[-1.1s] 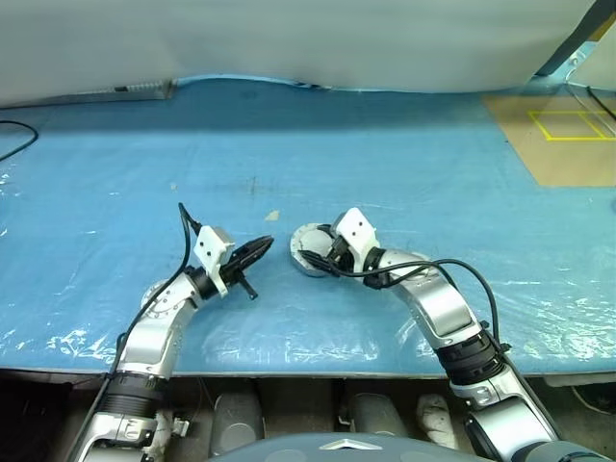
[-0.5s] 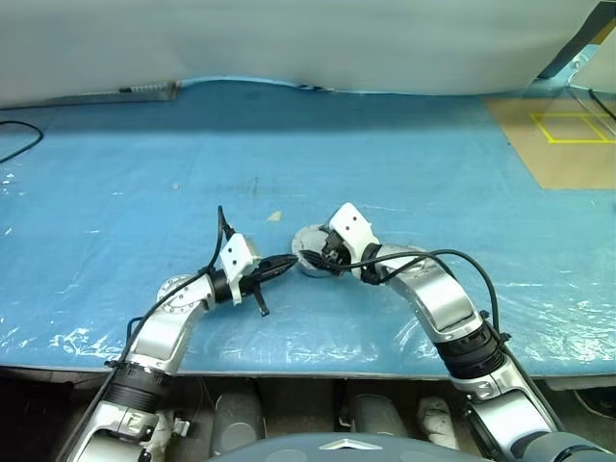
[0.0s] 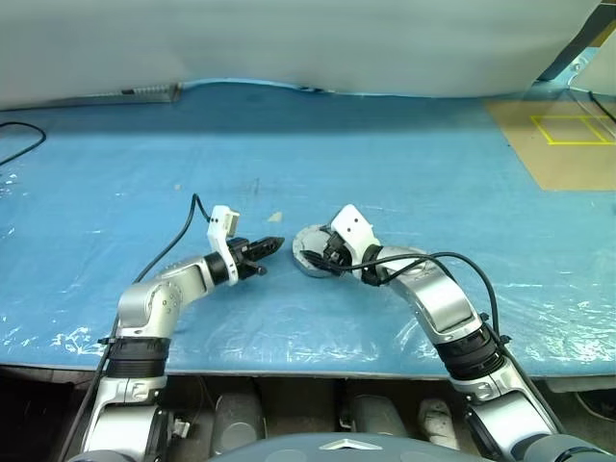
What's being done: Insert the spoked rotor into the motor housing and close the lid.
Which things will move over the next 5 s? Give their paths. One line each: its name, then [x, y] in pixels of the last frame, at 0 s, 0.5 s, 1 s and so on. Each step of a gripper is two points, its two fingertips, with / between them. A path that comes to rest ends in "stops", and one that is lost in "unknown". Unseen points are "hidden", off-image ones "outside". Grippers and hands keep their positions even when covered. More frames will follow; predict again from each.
round silver motor housing with lid: [315, 251] [315, 251] [315, 252] [315, 253] [321, 253] [323, 254] [321, 257] [312, 260] [314, 239] [301, 213] [281, 216]
left gripper: [285, 239]/[279, 244] [291, 236]/[285, 242] [295, 237]/[289, 244] [299, 242]/[294, 247] [306, 244]/[299, 250] [307, 244]/[301, 250] [305, 243]/[299, 249] [302, 233]/[296, 240] [288, 207]/[281, 221] [276, 198]/[272, 224] [283, 200]/[278, 231]
right gripper: [300, 251]/[321, 228] [300, 252]/[319, 229] [299, 253]/[319, 229] [299, 253]/[319, 230] [300, 250]/[326, 228] [314, 248]/[328, 247] [326, 252]/[332, 263] [330, 258]/[335, 270] [332, 237]/[337, 251] [318, 212]/[323, 227] [300, 214]/[306, 229]

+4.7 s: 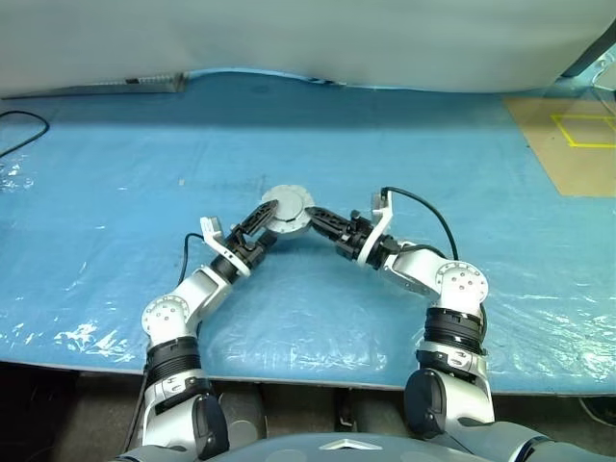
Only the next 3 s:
round silver motor housing with lid: [288, 211] [277, 219] [258, 203] [244, 180] [244, 184] [230, 194] [228, 194]
left gripper: [278, 200]/[275, 231] [286, 200]/[279, 231] [266, 187]/[261, 212] [250, 164]/[246, 187] [255, 168]/[247, 194] [242, 194]/[229, 210] [249, 236]/[216, 224]
right gripper: [305, 209]/[311, 224] [296, 218]/[302, 232] [317, 216]/[322, 224] [320, 231]/[351, 214] [317, 235]/[349, 216] [310, 247]/[340, 227] [302, 247]/[333, 226]

